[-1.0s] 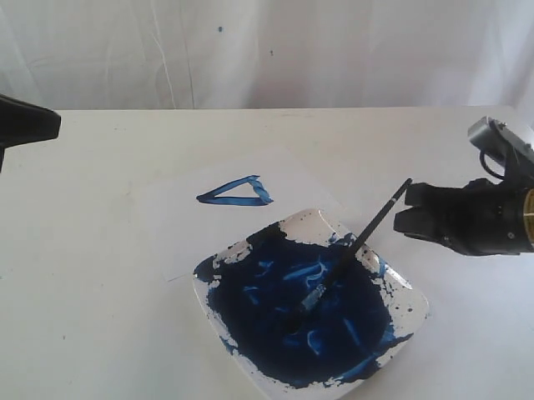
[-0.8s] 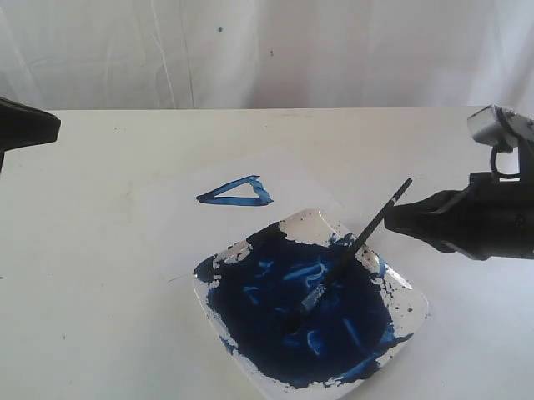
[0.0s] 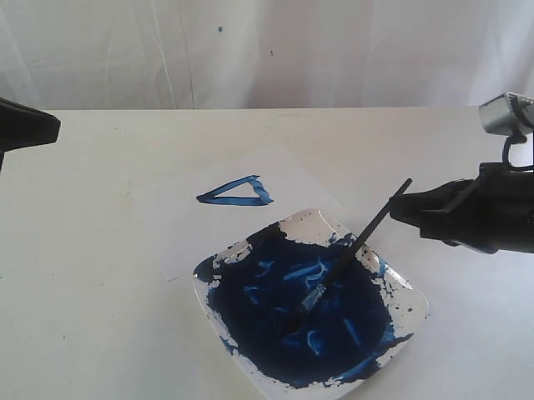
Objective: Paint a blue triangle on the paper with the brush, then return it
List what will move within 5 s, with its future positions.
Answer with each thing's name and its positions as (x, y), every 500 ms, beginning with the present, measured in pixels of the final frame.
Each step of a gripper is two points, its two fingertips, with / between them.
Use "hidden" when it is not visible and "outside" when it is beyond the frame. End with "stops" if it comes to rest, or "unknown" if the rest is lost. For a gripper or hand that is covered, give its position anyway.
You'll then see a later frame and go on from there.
robot's left gripper: (52, 126)/(54, 128) (52, 127)/(55, 128) (52, 127)/(55, 128) (52, 127)/(55, 128) (52, 127)/(54, 129) (52, 129)/(54, 130) (51, 131)/(53, 132) (50, 130)/(53, 132) (50, 130)/(52, 131) (50, 130)/(52, 131) outside
robot's right gripper: (390, 204)/(390, 204) (472, 128)/(472, 128) outside outside outside outside outside outside outside stops

